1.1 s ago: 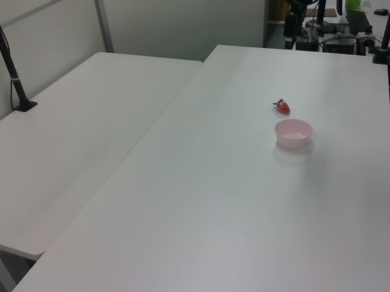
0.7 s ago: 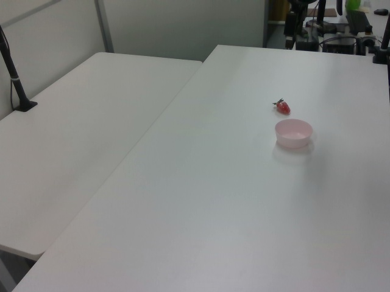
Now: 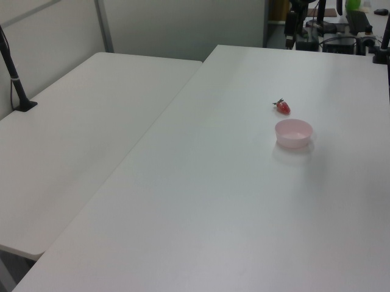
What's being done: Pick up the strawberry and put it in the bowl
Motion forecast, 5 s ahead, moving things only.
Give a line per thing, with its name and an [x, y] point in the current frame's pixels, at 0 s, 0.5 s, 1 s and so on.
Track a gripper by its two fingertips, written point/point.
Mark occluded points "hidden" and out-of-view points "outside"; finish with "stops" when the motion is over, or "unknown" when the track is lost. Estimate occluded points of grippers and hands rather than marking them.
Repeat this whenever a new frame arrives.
gripper: [298, 34]/[290, 47] [298, 34]/[290, 47] [298, 35]/[290, 47] [305, 30]/[293, 40] [313, 45]/[293, 51] [297, 79]/[280, 87] [297, 95]/[280, 102] [293, 108]/[277, 115] [289, 110]/[280, 113] [282, 105]/[275, 109] [290, 112]/[284, 118]

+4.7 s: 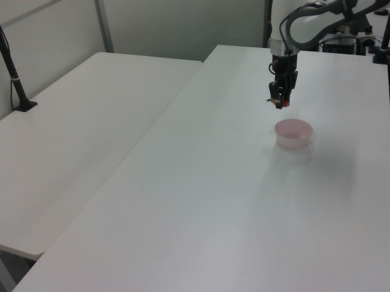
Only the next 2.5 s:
red strawberry: [280, 102] [285, 119] [293, 133] [291, 136] stops
gripper: [286, 104]/[280, 109] [292, 120]/[287, 126] [297, 120]/[289, 131] [299, 76]/[287, 89] [307, 42]/[293, 53] unknown

